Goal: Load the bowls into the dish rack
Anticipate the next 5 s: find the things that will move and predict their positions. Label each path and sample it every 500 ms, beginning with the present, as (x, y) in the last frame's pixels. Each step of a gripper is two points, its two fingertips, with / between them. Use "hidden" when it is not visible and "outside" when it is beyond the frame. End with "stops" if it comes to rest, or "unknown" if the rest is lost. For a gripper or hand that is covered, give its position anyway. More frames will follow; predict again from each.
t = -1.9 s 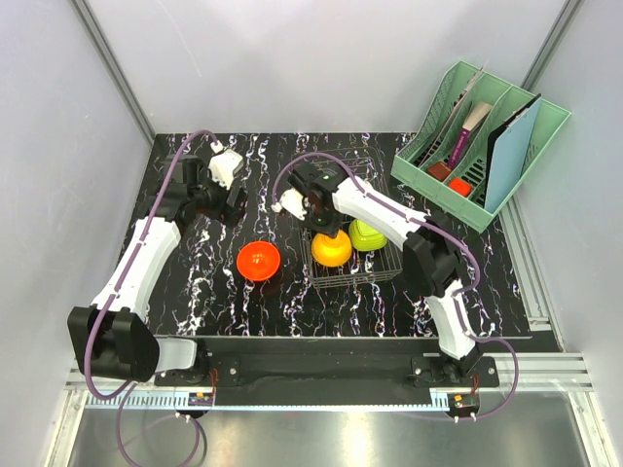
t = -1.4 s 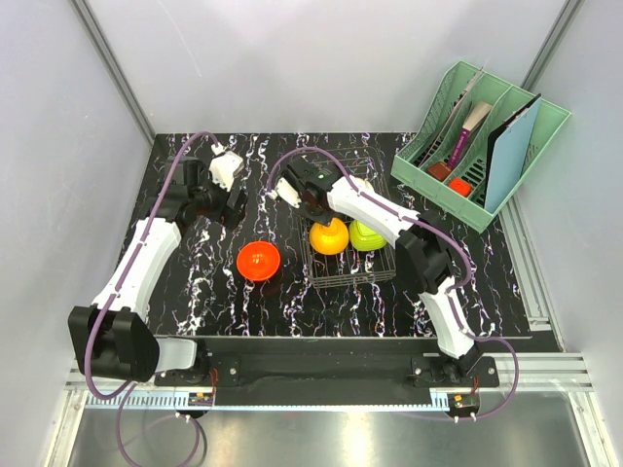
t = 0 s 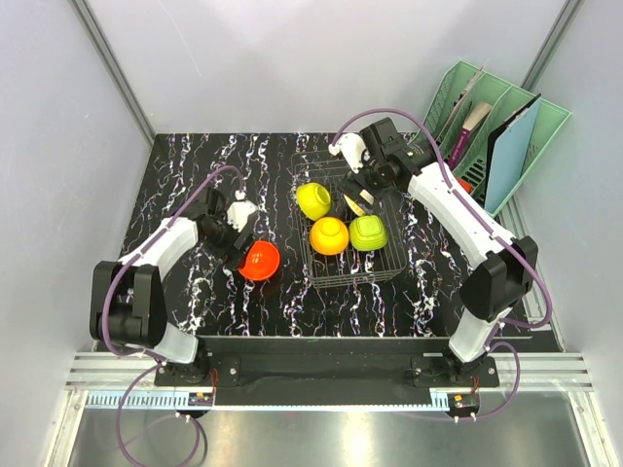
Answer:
red-orange bowl: (258, 261) (251, 261) (255, 266) (269, 230) (284, 237) (287, 233) stops
robot's left gripper: (222, 247)/(243, 265) (238, 263)/(248, 271) (250, 262)/(250, 262) (276, 215)/(276, 216) (286, 220)/(286, 222) (288, 218)/(289, 219) (289, 218)/(290, 220) (289, 217)/(290, 219) (288, 218)/(289, 220) (287, 213)/(287, 214) (283, 216)/(284, 217)
robot's right gripper: (364, 206)/(385, 180) (364, 206)/(384, 179) (351, 210)/(372, 187) (312, 219)/(320, 215) (313, 215)/(313, 224) (312, 207)/(311, 217) (311, 205)/(309, 214) (304, 210)/(302, 222) (303, 213)/(301, 224) (298, 220)/(296, 230) (298, 222)/(296, 229)

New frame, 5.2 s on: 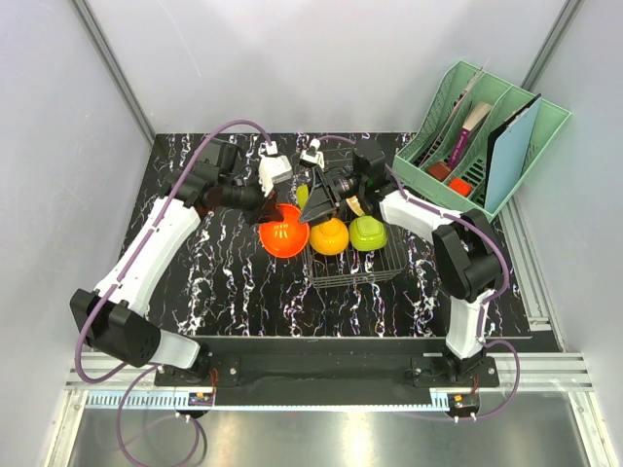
red-orange bowl: (283, 231) (283, 231) (286, 232) (300, 222) (326, 207) (350, 212) (359, 229) (357, 243) (357, 251) (357, 255) (354, 257)
robot's left gripper: (283, 216)/(284, 217) (283, 197)/(292, 222) (275, 188)/(287, 217) (265, 174)/(279, 204) (259, 176)/(276, 206) (253, 180)/(272, 209) (251, 186)/(269, 215) (248, 191)/(266, 221) stops
robot's right gripper: (298, 222)/(296, 229) (298, 223)/(296, 230) (298, 223)/(296, 230) (310, 218)/(310, 224) (325, 205)/(336, 202) (354, 217)/(368, 202) (360, 240)/(372, 221) (347, 248)/(364, 234) (351, 259)/(368, 244) (348, 260)/(365, 244) (345, 262)/(361, 245)

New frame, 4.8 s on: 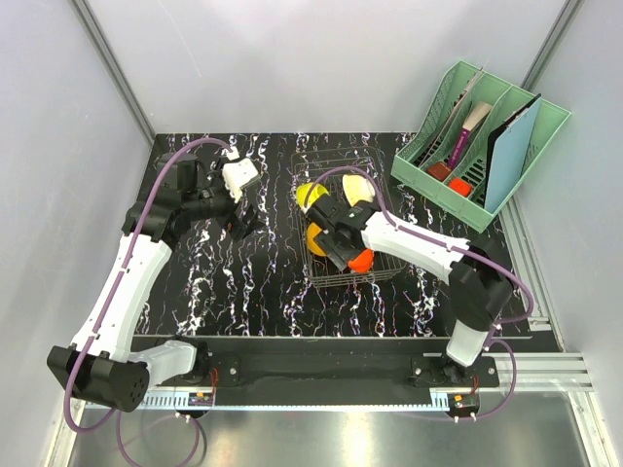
robot's left gripper: (245, 192)/(264, 222) (245, 192)/(264, 223) (245, 192)/(264, 223) (245, 193)/(264, 223) (245, 195)/(264, 225) (245, 197)/(263, 227) (245, 197)/(263, 227) (244, 197)/(263, 227) (227, 205)/(252, 227) (223, 199)/(250, 217) (220, 201)/(248, 218)
robot's right gripper: (346, 261)/(363, 245) (337, 264)/(359, 242) (328, 265)/(350, 241) (335, 245)/(335, 245) (348, 235)/(348, 235) (341, 249)/(341, 249) (343, 243)/(343, 243) (352, 213)/(377, 194) (393, 188)/(425, 173) (413, 213)/(446, 202) (405, 228)/(435, 220)

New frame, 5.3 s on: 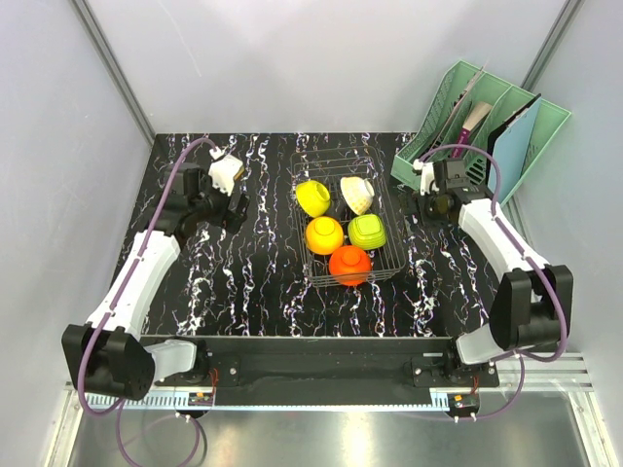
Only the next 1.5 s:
red-orange bowl: (349, 265) (341, 266) (337, 266) (333, 266)
square lime-green bowl: (367, 233) (361, 234) (358, 235) (355, 236)
wire dish rack: (348, 217) (341, 217) (337, 217) (334, 217)
robot's left gripper: (217, 199)/(246, 216) (217, 198)/(245, 216) (216, 199)/(245, 217) (197, 194)/(229, 211)
robot's right gripper: (407, 231)/(437, 224) (391, 243)/(419, 232) (391, 247)/(419, 234) (414, 213)/(447, 201)

